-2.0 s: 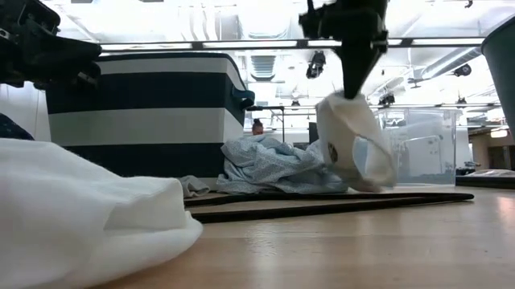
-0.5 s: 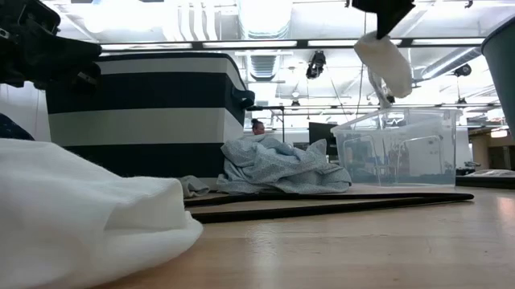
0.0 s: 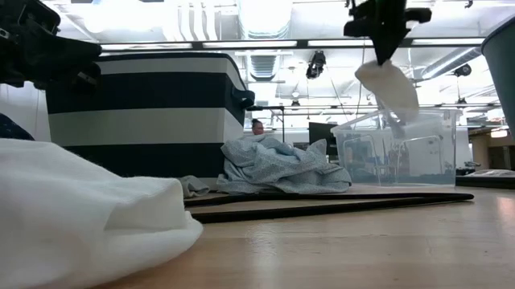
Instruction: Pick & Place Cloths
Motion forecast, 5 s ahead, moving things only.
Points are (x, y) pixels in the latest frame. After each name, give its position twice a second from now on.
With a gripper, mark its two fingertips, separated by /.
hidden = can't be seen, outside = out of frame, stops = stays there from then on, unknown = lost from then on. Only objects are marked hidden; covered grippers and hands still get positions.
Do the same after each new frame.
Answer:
cream white sock: (390, 96) (397, 170) stops
light blue patterned shirt: (281, 167) (281, 167) (281, 167) (281, 167) (282, 168) (286, 169) (287, 168) (278, 129) (269, 91) (261, 55) (257, 27)
robot's right gripper: (381, 65)/(383, 65) (367, 88)/(374, 84) (301, 80)/(306, 81) (282, 145)/(287, 134) (260, 171)/(266, 154) (276, 197)/(281, 180) (276, 189)/(276, 188) (269, 94)/(269, 94) (284, 25)/(285, 25) outside outside

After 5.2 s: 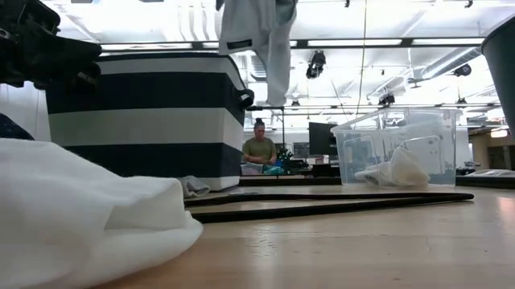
light blue patterned shirt: (257, 18) (236, 14) (193, 39) (181, 63) (169, 88) stops
robot's right gripper: outside outside outside (202, 46)/(207, 54) (219, 41)/(228, 53) (242, 65)/(249, 72) (259, 88)/(264, 90) (263, 91)/(263, 91) (253, 74)/(255, 73) (233, 69)/(250, 66) (235, 78)/(253, 71)

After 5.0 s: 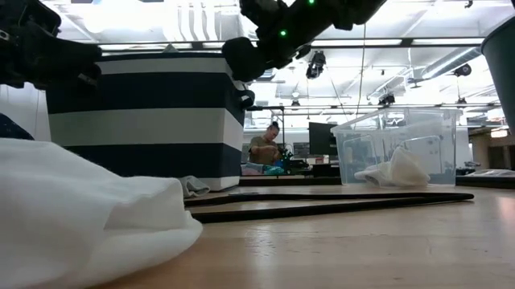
long white sock: (80, 215) (80, 215) (80, 215) (80, 215) (80, 215) (80, 215) (80, 215) (80, 215) (80, 215) (81, 216) (94, 219)
robot's right gripper: (235, 78)/(253, 71) (242, 61)/(244, 60) (217, 22)/(218, 22) (197, 51)/(200, 52) outside/(199, 8) outside outside outside/(178, 18) (144, 82)/(155, 126) (46, 154)/(84, 184) (64, 175)/(65, 176)

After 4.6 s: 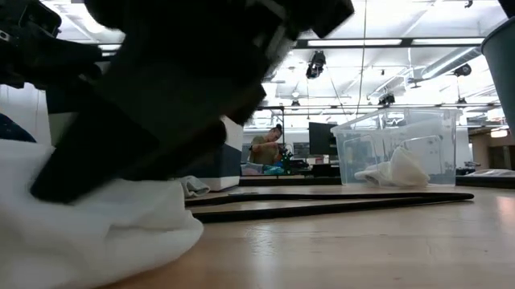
long white sock: (81, 217) (97, 220) (121, 165) (194, 118) (268, 71) (342, 24) (384, 82) (398, 121) (405, 155) stops
robot's right gripper: (40, 177)/(77, 200) (79, 178)/(80, 179) (188, 86)/(188, 86) (265, 46)/(265, 46) outside outside (390, 40)/(390, 40) (387, 97)/(389, 95) (376, 109)/(387, 102) (353, 82)/(362, 79) (344, 66)/(348, 65)

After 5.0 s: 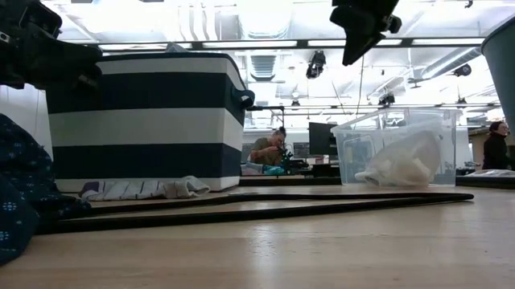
grey striped sock: (146, 189) (146, 189) (146, 189) (146, 189) (146, 189) (146, 189) (146, 189) (150, 189) (176, 180) (230, 126) (262, 73)
robot's left gripper: (95, 60)/(95, 59) (96, 60)/(95, 60) (96, 25)/(95, 24) (114, 14)/(113, 13) (149, 53)/(147, 46) (150, 126)/(145, 120) (129, 174)/(128, 182) (131, 192)/(129, 199) (146, 177)/(146, 178) (201, 101)/(201, 101) (230, 51)/(230, 50)
robot's right gripper: (344, 66)/(348, 65) (322, 42)/(322, 42) (300, 1)/(300, 1) outside outside outside outside outside outside (282, 24)/(282, 24) (267, 40)/(273, 49)

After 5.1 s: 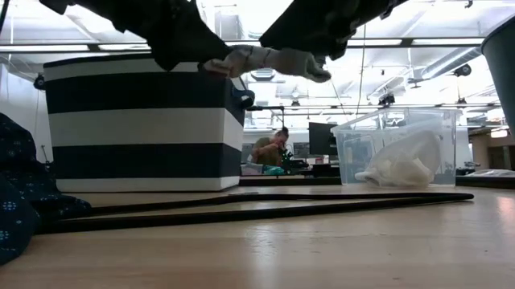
grey striped sock: (268, 62) (265, 56) (262, 50) (325, 61) (361, 70) (377, 107) (379, 140) (378, 156) stops
robot's left gripper: (233, 42)/(234, 41) (242, 10)/(243, 8) (242, 12)/(243, 9) (239, 24)/(239, 20) (237, 30)/(238, 26) (234, 38)/(235, 34) (233, 43)/(234, 39) (233, 44)/(233, 40) (224, 67)/(224, 64) (225, 63)/(226, 60) (201, 91)/(201, 86)
robot's right gripper: (262, 44)/(270, 54) (241, 47)/(254, 57) (250, 52)/(251, 53) (317, 51)/(317, 51) (357, 64)/(357, 64) (374, 106)/(384, 103) (370, 116)/(388, 113) (360, 108)/(369, 109) (348, 86)/(348, 86) (389, 75)/(389, 75) (411, 68)/(411, 68)

